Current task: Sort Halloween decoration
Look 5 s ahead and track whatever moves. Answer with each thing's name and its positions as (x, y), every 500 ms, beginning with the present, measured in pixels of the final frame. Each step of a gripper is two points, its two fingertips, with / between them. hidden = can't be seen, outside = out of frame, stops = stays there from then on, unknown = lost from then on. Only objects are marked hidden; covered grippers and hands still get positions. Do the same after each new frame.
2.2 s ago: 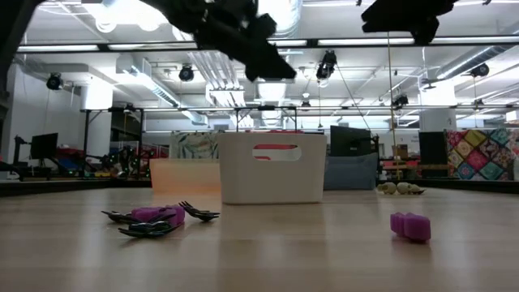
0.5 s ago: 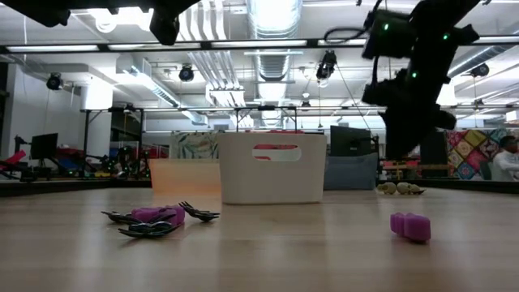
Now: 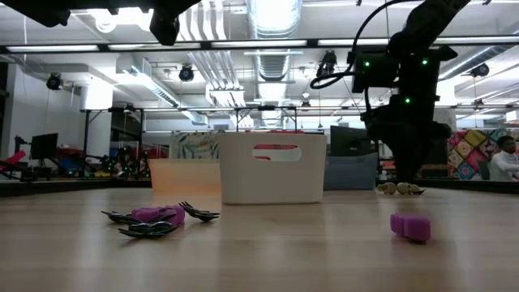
small beige skull: (408, 189) (403, 188) (404, 189) (403, 189) (386, 188) (333, 194) (293, 203) (290, 203) stops
small beige skull: (387, 188) (358, 187) (341, 187) (329, 187) (329, 187) (329, 187) (329, 187) (329, 187) (329, 187) (329, 187) hidden
robot's right gripper: (403, 179)/(408, 177) (406, 190)/(410, 187) (398, 185)/(403, 183) (398, 184)/(399, 184) (394, 173)/(394, 173) (375, 141)/(375, 141) (339, 124)/(339, 124) (331, 127)/(331, 127) (299, 151)/(297, 151) (297, 177)/(294, 174) (283, 213)/(283, 206)

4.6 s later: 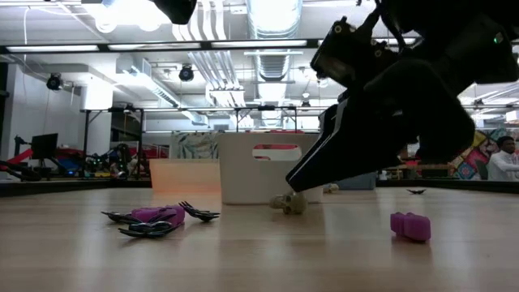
robot's left gripper: outside outside outside outside outside outside outside (111, 57)/(106, 46) outside outside outside
robot's right gripper: (293, 184)/(291, 180) (278, 217)/(278, 209) (277, 212)/(277, 209) (265, 96)/(266, 98) (259, 111)/(264, 112) (262, 120)/(272, 123) (262, 101)/(273, 102) (290, 52)/(298, 55) (299, 29)/(306, 36) stops

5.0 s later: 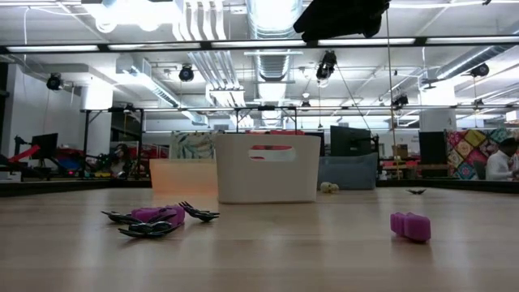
black toy spider: hidden hidden hidden hidden hidden hidden hidden hidden hidden (245, 25) (280, 83)
robot's right gripper: (298, 31)/(305, 39) (298, 32)/(305, 39) (299, 33)/(305, 40) (299, 32)/(302, 42) outside outside outside outside outside (237, 18)/(237, 18) (274, 81)/(274, 81)

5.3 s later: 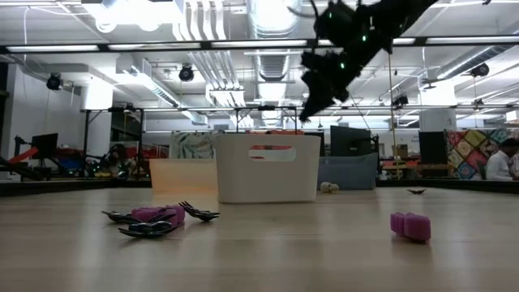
black toy spider: (304, 118) (328, 146) (326, 160) hidden hidden hidden hidden hidden hidden hidden hidden
robot's right gripper: (302, 116)/(302, 116) (327, 140)/(327, 140) (325, 157)/(328, 157) (322, 135)/(325, 136) (331, 93)/(333, 97) (353, 80)/(352, 84) (432, 131)/(434, 135) (430, 145)/(433, 145) (422, 160)/(426, 159) (406, 161)/(412, 160) (415, 188)/(420, 184)

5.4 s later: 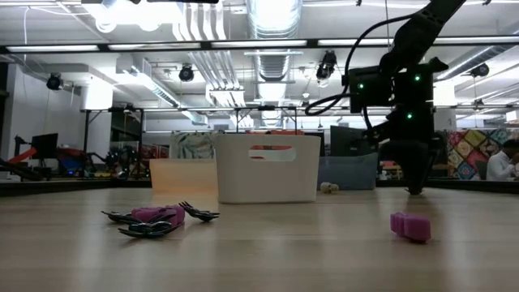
black toy spider: (414, 191) (409, 182) (383, 152) (325, 90) (322, 103) hidden hidden hidden hidden hidden hidden
robot's left gripper: outside outside outside outside (264, 13)/(270, 3) (262, 36)/(269, 31) (265, 44)/(272, 39) (265, 46)/(272, 42) (266, 45)/(272, 39) (268, 36)/(274, 29) (268, 35)/(274, 28)
robot's right gripper: (414, 193)/(418, 190) (414, 185)/(414, 185) (383, 152)/(383, 152) (320, 86)/(320, 86) (314, 91)/(314, 91) (336, 143)/(336, 143) (332, 146)/(337, 146) (325, 121)/(332, 123) (307, 81)/(311, 85) (316, 76)/(317, 80) (346, 111)/(346, 112)

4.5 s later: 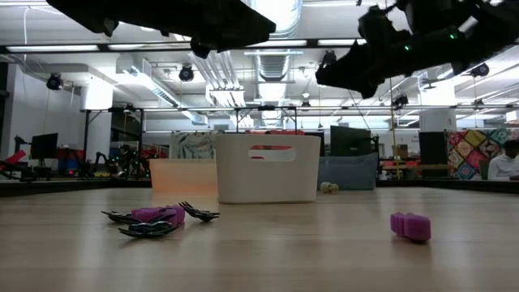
robot's left gripper: (268, 36)/(274, 29) (268, 35)/(274, 28) (268, 35)/(274, 28) (268, 36)/(274, 28) (268, 36)/(274, 28) (268, 37)/(274, 29) (268, 37)/(274, 29) (268, 32)/(274, 24) (259, 12)/(264, 2) outside (247, 2)/outside
robot's right gripper: (316, 76)/(317, 80) (346, 111)/(346, 112) (352, 149)/(354, 148) (335, 178)/(341, 174) (325, 187)/(333, 183) (325, 191)/(332, 188) (327, 191)/(329, 190) (325, 187)/(326, 187) (313, 152)/(314, 152) (302, 142)/(303, 142) (303, 132)/(303, 132)

